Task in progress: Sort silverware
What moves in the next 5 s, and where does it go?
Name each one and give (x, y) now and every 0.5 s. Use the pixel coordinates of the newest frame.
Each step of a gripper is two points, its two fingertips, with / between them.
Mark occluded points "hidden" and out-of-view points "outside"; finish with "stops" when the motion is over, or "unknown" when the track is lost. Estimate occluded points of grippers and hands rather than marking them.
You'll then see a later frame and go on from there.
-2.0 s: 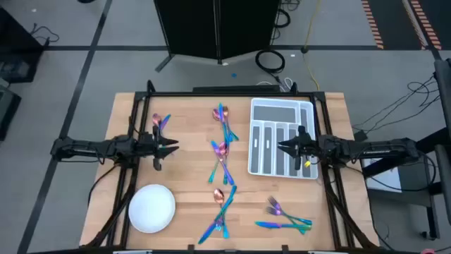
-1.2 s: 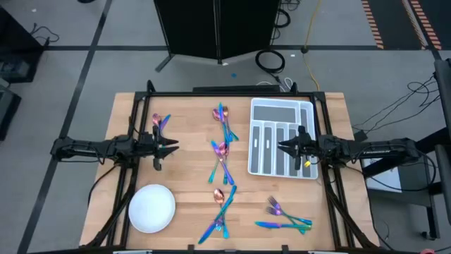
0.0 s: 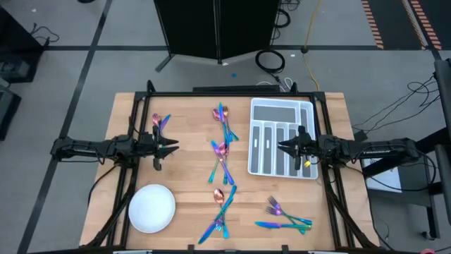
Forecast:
robot's left gripper: (179, 143)/(180, 148) (179, 143)/(180, 148) (179, 143)/(180, 148) (179, 143)/(180, 148) (179, 142)/(179, 147) (177, 139)/(177, 144) (190, 140)/(191, 145) (215, 156)/(213, 162) (227, 164)/(224, 168) stops
robot's right gripper: (277, 147)/(278, 144) (277, 147)/(278, 144) (277, 147)/(278, 144) (277, 147)/(278, 144) (278, 143)/(278, 141) (279, 143)/(279, 140) (271, 146)/(271, 143) (262, 162)/(261, 159) (261, 175)/(261, 171) stops

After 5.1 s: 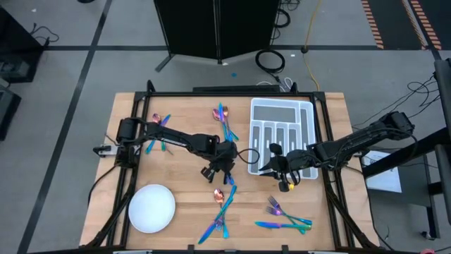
iridescent knife with purple handle: (223, 162) (222, 163) (222, 163) (222, 164) (231, 159) (240, 154) (247, 151) (251, 150) (254, 149) (256, 148) (257, 146)
robot's left gripper: (226, 163)/(223, 167) (223, 163)/(220, 167) (223, 162)/(221, 166) (223, 163)/(222, 164) (226, 158)/(225, 159) (242, 150)/(240, 150) (252, 146)/(250, 147) (256, 146)/(254, 146) (257, 150)/(255, 150) (260, 148)/(258, 149) (259, 146)/(258, 146)
robot's right gripper: (259, 175)/(259, 171) (259, 175)/(259, 171) (259, 175)/(259, 171) (259, 175)/(259, 171) (262, 173)/(261, 170) (272, 160)/(272, 156) (273, 154)/(274, 150) (274, 145)/(275, 142) stops

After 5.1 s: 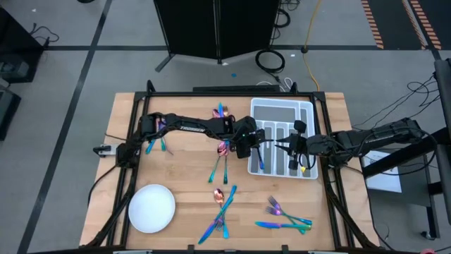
robot's left gripper: (258, 147)/(257, 147) (256, 146)/(254, 147) (255, 146)/(254, 146) (255, 147)/(253, 147) (257, 147)/(253, 148) (259, 139)/(254, 142) (244, 147)/(240, 152) (245, 147)/(241, 151) (245, 146)/(241, 151) (245, 146)/(241, 151) (236, 149)/(232, 154)
robot's right gripper: (275, 145)/(276, 141) (275, 145)/(276, 141) (275, 145)/(276, 141) (275, 145)/(276, 142) (275, 145)/(276, 142) (275, 146)/(276, 143) (282, 179)/(282, 176) (292, 190)/(292, 190) (301, 181)/(301, 181) (303, 178)/(303, 178) (277, 189)/(277, 189)

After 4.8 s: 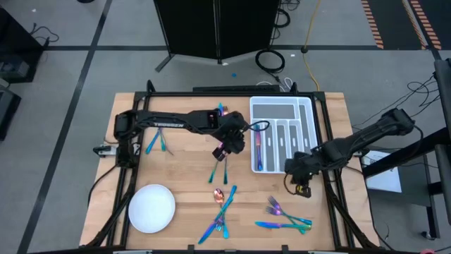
robot's left gripper: (243, 146)/(239, 150) (220, 164)/(217, 169) (216, 193)/(215, 200) (213, 187)/(215, 194) (220, 156)/(224, 161) (249, 198)/(248, 205) stops
robot's right gripper: (290, 184)/(290, 184) (266, 184)/(266, 184) (266, 191)/(266, 191) (262, 191)/(262, 191) (264, 201)/(264, 201) (278, 223)/(278, 223) (284, 228)/(284, 225) (285, 231)/(284, 225) (283, 230)/(283, 225) (285, 227)/(285, 224) (284, 230)/(284, 229)

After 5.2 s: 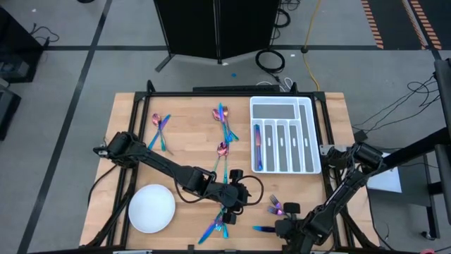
iridescent knife with green handle: (281, 229) (277, 226) (274, 219) (264, 203) (255, 186) (250, 178) (248, 174) (247, 172) (247, 171) (244, 153) (245, 139)
robot's left gripper: (251, 196)/(250, 204) (250, 195)/(249, 203) (246, 179)/(248, 186) (224, 172)/(227, 178) (227, 178)/(229, 184) (237, 174)/(240, 180) (238, 169)/(241, 174) (240, 161)/(243, 167) (242, 165)/(242, 165) (239, 151)/(239, 151) (245, 128)/(245, 128)
robot's right gripper: (281, 230)/(281, 229) (276, 225)/(276, 224) (272, 218)/(272, 217) (265, 202)/(265, 201) (251, 178)/(251, 177) (245, 172)/(245, 171) (244, 170)/(245, 169) (244, 169)/(245, 168) (243, 171)/(245, 167) (268, 185)/(269, 178) (273, 187)/(274, 180)

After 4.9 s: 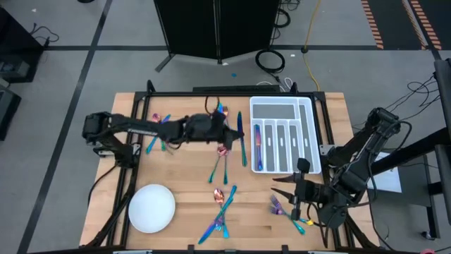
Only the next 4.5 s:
iridescent knife with green handle: (242, 139) (259, 138) (261, 140) (258, 142) (257, 143) (256, 146) stops
robot's left gripper: (244, 131)/(244, 131) (263, 129)/(263, 129) (261, 135)/(261, 135) (259, 137)/(260, 138) (259, 136)/(260, 136) (258, 136)/(259, 137) (261, 137)/(262, 138) (227, 150)/(227, 152) (182, 142)/(183, 144) (159, 141)/(160, 143)
robot's right gripper: (273, 187)/(274, 180) (275, 181)/(276, 174) (277, 180)/(279, 173) (277, 180)/(279, 173) (277, 180)/(278, 173) (277, 180)/(278, 173) (277, 180)/(278, 173) (277, 183)/(278, 176) (275, 185)/(276, 178) (269, 179)/(271, 172)

